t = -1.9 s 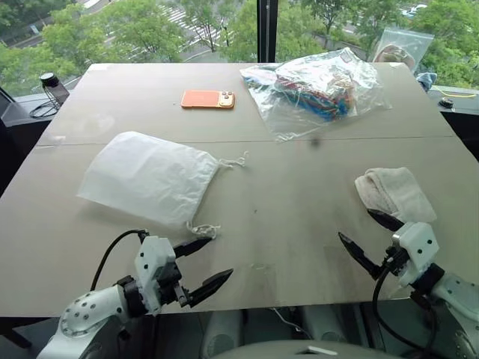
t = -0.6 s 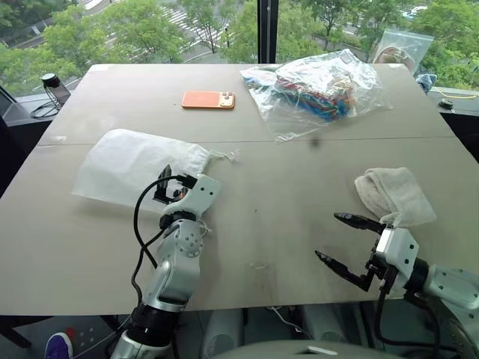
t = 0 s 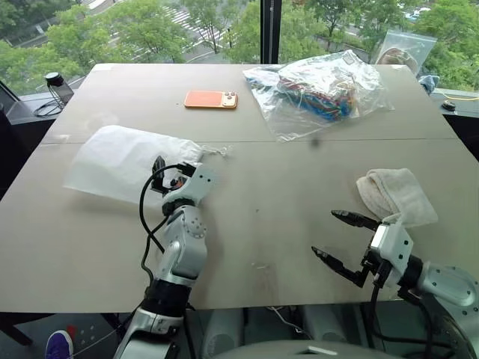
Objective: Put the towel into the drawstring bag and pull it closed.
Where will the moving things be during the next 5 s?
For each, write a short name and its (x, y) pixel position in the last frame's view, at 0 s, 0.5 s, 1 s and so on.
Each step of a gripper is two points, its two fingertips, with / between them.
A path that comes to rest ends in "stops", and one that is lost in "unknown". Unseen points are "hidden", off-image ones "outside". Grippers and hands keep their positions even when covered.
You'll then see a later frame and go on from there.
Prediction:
white drawstring bag: (135, 166) (115, 159) (161, 160) (207, 161) (209, 161) (218, 156) (228, 126) (224, 122) (231, 146) (224, 152) (219, 134)
beige towel: (394, 196) (394, 196) (393, 197) (391, 197) (362, 205) (299, 197) (259, 164) (262, 152) (253, 174) (247, 177) (236, 163)
left gripper: (159, 156)/(183, 169) (150, 161)/(169, 166) (193, 164)/(204, 168) (236, 167)/(238, 169) (239, 165)/(241, 167) (250, 165)/(252, 168) (264, 169)/(266, 171) (269, 170)/(271, 172) (265, 169)/(267, 171) (246, 162)/(249, 165) (251, 171)/(254, 173)
right gripper: (331, 212)/(311, 246) (336, 199)/(312, 228) (361, 195)/(348, 211) (386, 191)/(383, 194) (359, 197)/(355, 202) (303, 186)/(295, 194) (257, 161)/(252, 167) (273, 145)/(266, 153) (276, 159)/(262, 171) (299, 167)/(278, 189) (264, 171)/(251, 178)

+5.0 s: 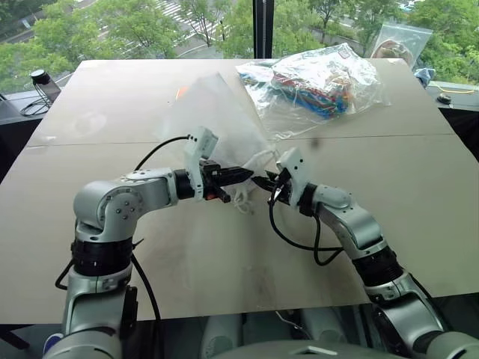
white drawstring bag: (219, 134) (217, 144) (215, 155) (214, 157) (213, 156) (212, 155) (214, 155) (220, 155) (219, 143) (215, 113) (217, 107)
beige towel: (236, 163) (233, 169) (230, 175) (228, 175) (227, 174) (226, 174) (227, 173) (235, 170) (232, 161) (222, 137) (218, 147)
left gripper: (251, 171)/(254, 173) (247, 171)/(249, 173) (242, 172)/(245, 174) (240, 171)/(243, 173) (238, 170)/(240, 172) (236, 170)/(238, 173) (224, 166)/(230, 171) (216, 195)/(228, 209) (194, 174)/(209, 186) (121, 89)/(131, 95) (80, 32)/(87, 33)
right gripper: (264, 171)/(251, 178) (273, 168)/(259, 180) (281, 166)/(267, 181) (288, 159)/(275, 171) (279, 164)/(270, 172) (282, 161)/(277, 166) (294, 153)/(291, 156) (302, 152)/(298, 155) (313, 123)/(309, 127) (337, 50)/(331, 55) (355, 10)/(349, 16)

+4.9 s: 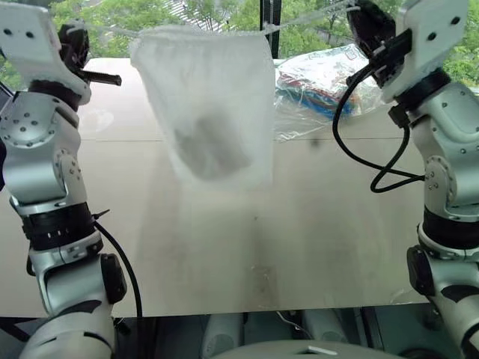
white drawstring bag: (211, 105) (241, 117) (271, 129) (297, 161) (300, 160) (303, 159) (297, 135) (297, 122) (295, 119) (292, 136) (290, 145)
beige towel: (212, 147) (242, 145) (272, 144) (299, 161) (301, 162) (302, 162) (299, 139) (289, 150) (291, 129) (291, 139) (290, 148)
left gripper: (70, 25)/(78, 26) (118, 59)/(125, 61) (167, 94)/(172, 96) (203, 126)/(207, 128) (221, 142)/(225, 145) (240, 159)/(243, 163) (232, 142)/(236, 145) (168, 73)/(173, 75) (165, 109)/(170, 112) (176, 183)/(192, 196) (178, 224)/(200, 242)
right gripper: (358, 1)/(351, 7) (345, 47)/(339, 53) (333, 93)/(327, 99) (326, 148)/(321, 153) (341, 138)/(336, 144) (356, 129)/(351, 134) (397, 86)/(391, 90) outside outside (400, 212)/(373, 230) (416, 218)/(388, 237)

